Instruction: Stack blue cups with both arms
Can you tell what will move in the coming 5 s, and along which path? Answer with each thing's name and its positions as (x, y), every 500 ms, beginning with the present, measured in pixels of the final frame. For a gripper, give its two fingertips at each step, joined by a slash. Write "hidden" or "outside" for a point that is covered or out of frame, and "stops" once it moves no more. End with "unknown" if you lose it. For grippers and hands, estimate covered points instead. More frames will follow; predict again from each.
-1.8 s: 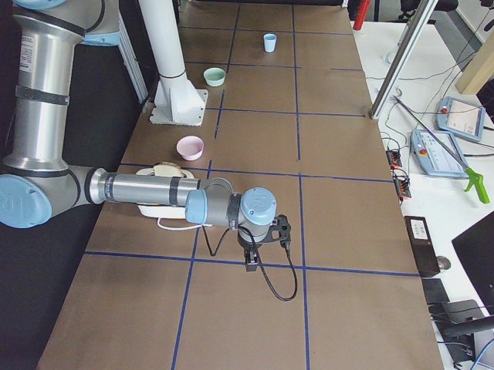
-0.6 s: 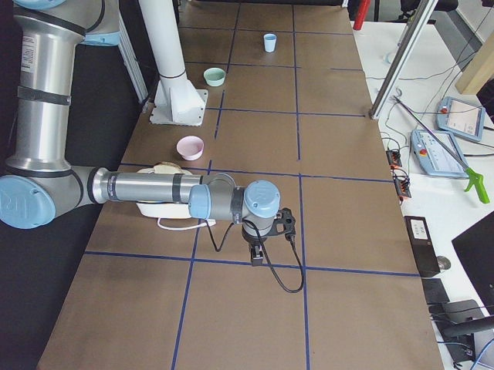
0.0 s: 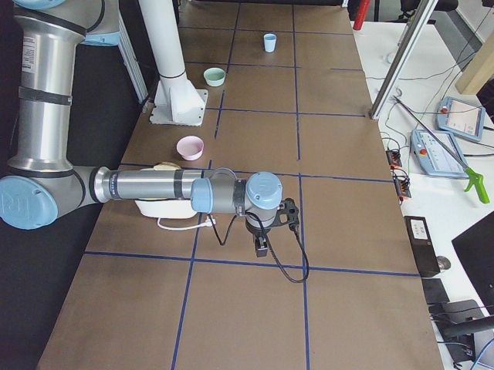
light blue cup: (269, 42) (269, 42) (269, 42) (269, 42) (269, 42) (270, 43) (270, 43) (271, 55) (272, 74) (273, 93) (273, 103)
robot's left gripper: outside (277, 2)/(271, 7) (270, 17)/(269, 23) (270, 26)/(270, 33) (269, 31)/(269, 38) (268, 34)/(268, 41) (270, 40)/(270, 41) (275, 45)/(275, 45) (280, 62)/(280, 62) (277, 92)/(277, 93) (271, 101)/(271, 101)

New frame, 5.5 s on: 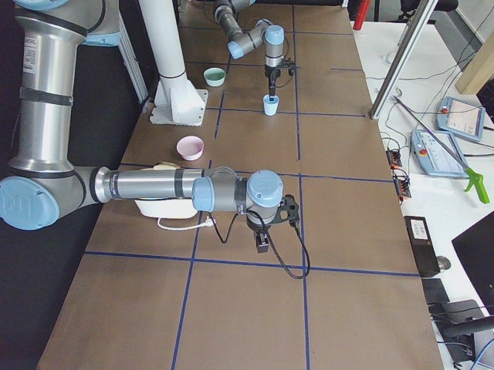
light blue cup: hidden hidden hidden hidden hidden hidden (255, 208) (255, 208) (255, 208) (264, 199) (283, 148)
robot's left gripper: (271, 90)/(271, 99) (268, 55)/(266, 64) (276, 16)/(270, 23) outside outside stops
robot's right gripper: (254, 220)/(259, 246) (254, 220)/(259, 246) (255, 219)/(260, 245) (258, 218)/(263, 244) (261, 209)/(266, 235) (265, 196)/(268, 220) (264, 198)/(266, 220) (259, 205)/(261, 226) (258, 211)/(259, 224) (263, 210)/(263, 210) (285, 156)/(285, 157)

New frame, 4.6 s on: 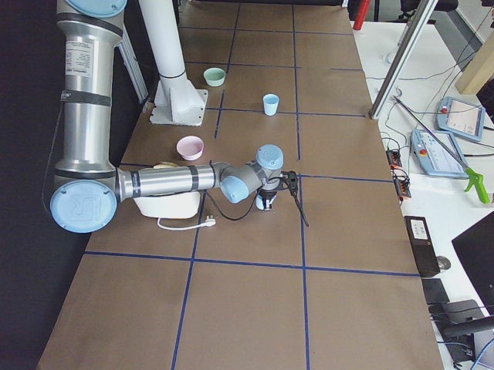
light blue cup: (266, 198) (286, 138) (285, 104) (281, 89) (275, 91) (273, 96) (271, 100) stops
robot's right gripper: (265, 205)/(266, 206) (286, 145)/(286, 146) (283, 99)/(283, 100) (275, 94)/(274, 94) (273, 96)/(272, 96) (270, 98)/(270, 98) (269, 97)/(266, 101) (271, 94)/(265, 106) (286, 122)/(285, 138) (278, 185)/(284, 206) (252, 233)/(259, 259)

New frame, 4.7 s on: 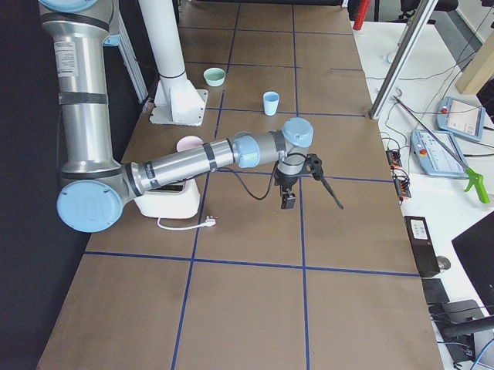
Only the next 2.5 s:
robot's right gripper: (266, 209)/(274, 232) (246, 241)/(251, 269) (243, 245)/(248, 273) stops

